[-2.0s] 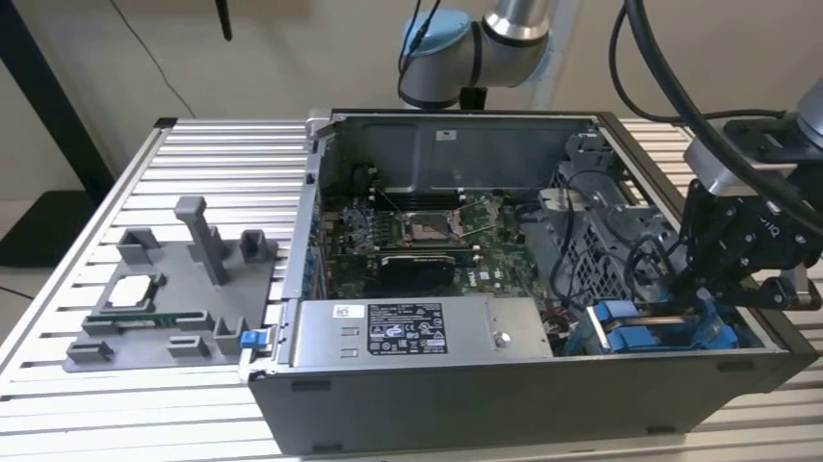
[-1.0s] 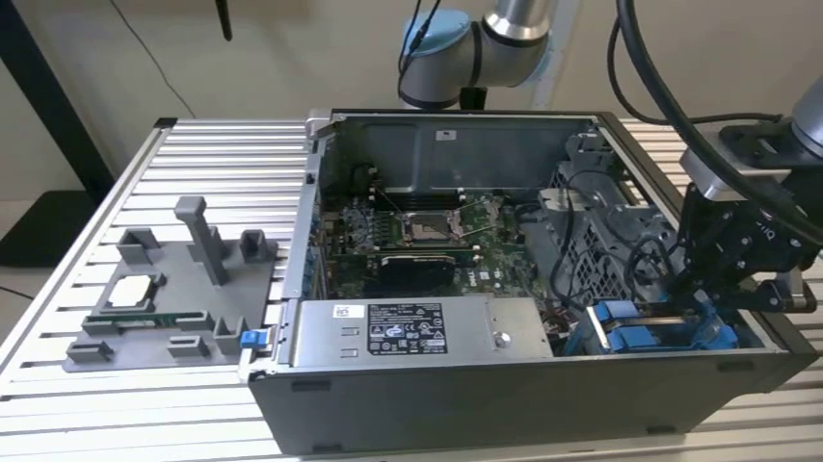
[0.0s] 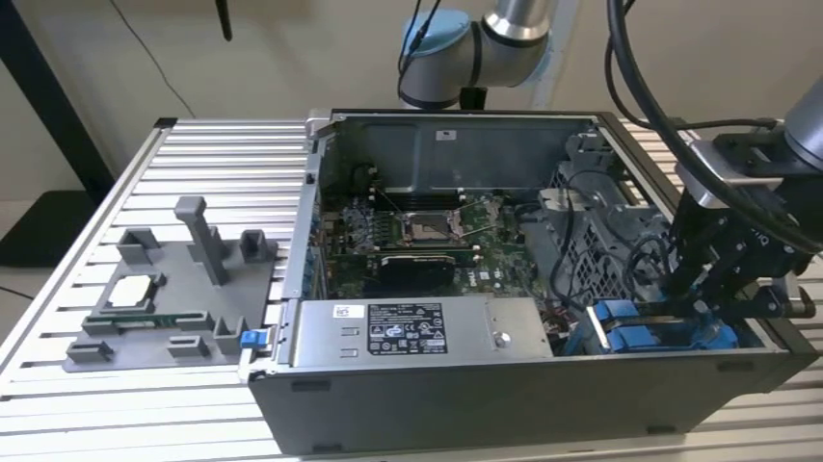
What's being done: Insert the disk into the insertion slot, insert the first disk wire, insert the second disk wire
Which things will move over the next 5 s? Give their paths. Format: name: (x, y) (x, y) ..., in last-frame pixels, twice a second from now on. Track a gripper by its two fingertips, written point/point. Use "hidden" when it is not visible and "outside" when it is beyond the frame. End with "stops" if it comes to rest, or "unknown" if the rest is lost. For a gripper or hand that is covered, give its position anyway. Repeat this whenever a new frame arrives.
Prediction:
gripper: (664, 257)/(710, 335) (666, 254)/(713, 332) (673, 243)/(722, 322) (682, 229)/(734, 308) (689, 219)/(743, 299) (689, 219)/(743, 298) (690, 216)/(744, 295) (689, 212)/(743, 291) (695, 211)/(750, 290) (704, 209)/(760, 287) (705, 205)/(760, 281)

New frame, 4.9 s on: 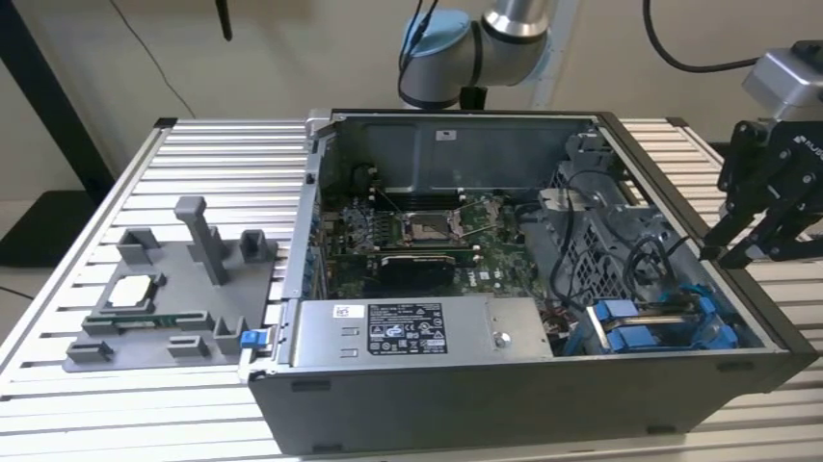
gripper: (706, 206)/(761, 282) (703, 206)/(757, 282) (702, 208)/(754, 283) (701, 209)/(751, 284) (698, 209)/(746, 284) (693, 207)/(739, 283) (702, 248)/(702, 248) (701, 247)/(701, 247) (694, 238)/(694, 238) (684, 235)/(684, 235) (667, 235)/(667, 235)

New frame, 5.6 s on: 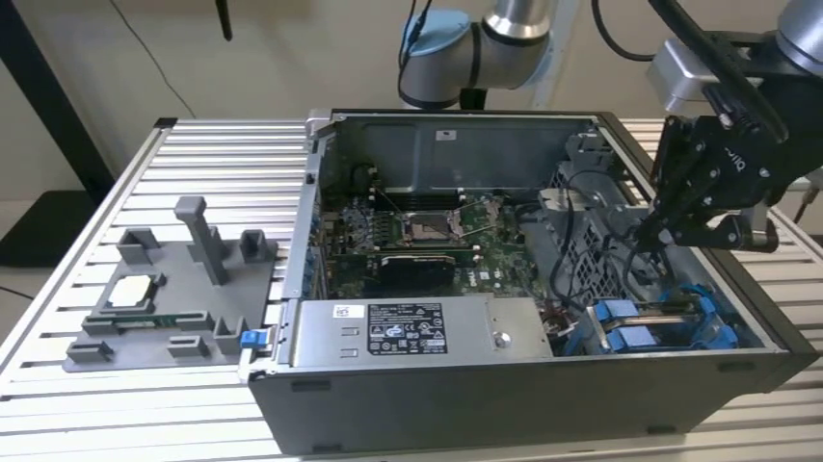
black disk power cable: (637, 252) (637, 256) (638, 260) (639, 264) stops
gripper: (648, 241)/(648, 241) (648, 254)/(648, 254) (651, 272)/(651, 272) (655, 291)/(655, 291) (654, 302)/(654, 302) (654, 303)/(654, 303) (660, 300)/(660, 300) stops

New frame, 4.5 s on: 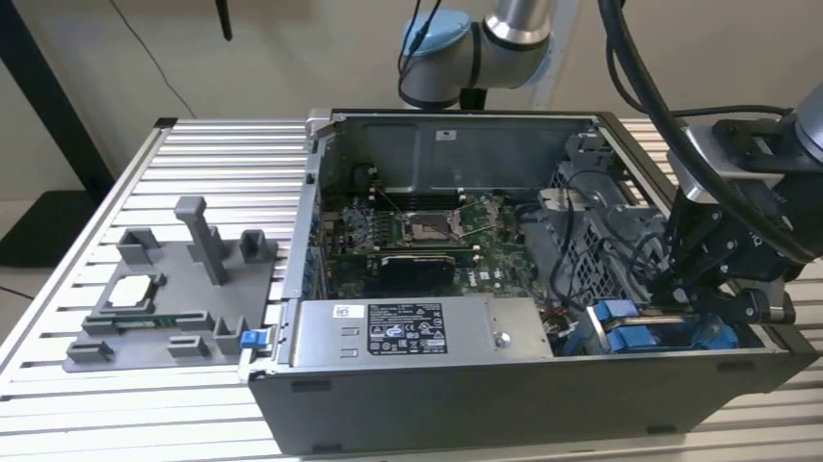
gripper: (661, 294)/(661, 294) (661, 295)/(661, 295) (661, 296)/(661, 296) (659, 296)/(659, 296) (662, 295)/(662, 295) (661, 294)/(661, 294) (660, 296)/(660, 296) (657, 300)/(657, 300) (656, 245)/(692, 328) (667, 227)/(706, 312) (678, 215)/(719, 300)

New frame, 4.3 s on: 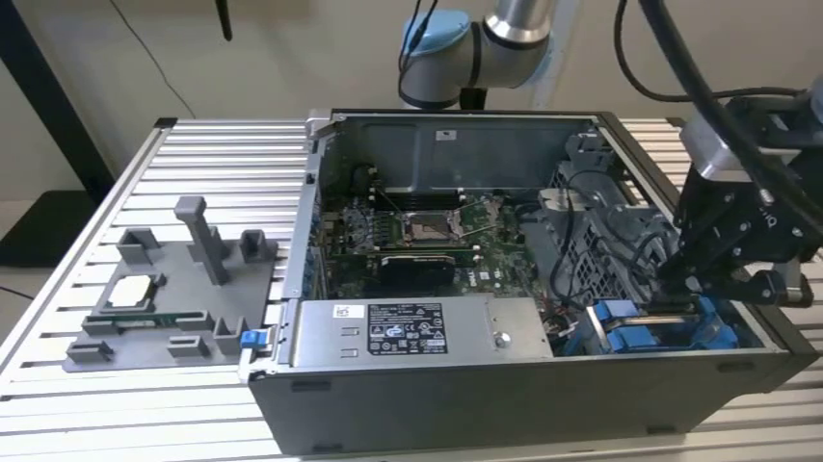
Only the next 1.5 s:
gripper: (663, 234)/(700, 319) (674, 218)/(715, 303) (684, 205)/(728, 292) (693, 192)/(739, 279)

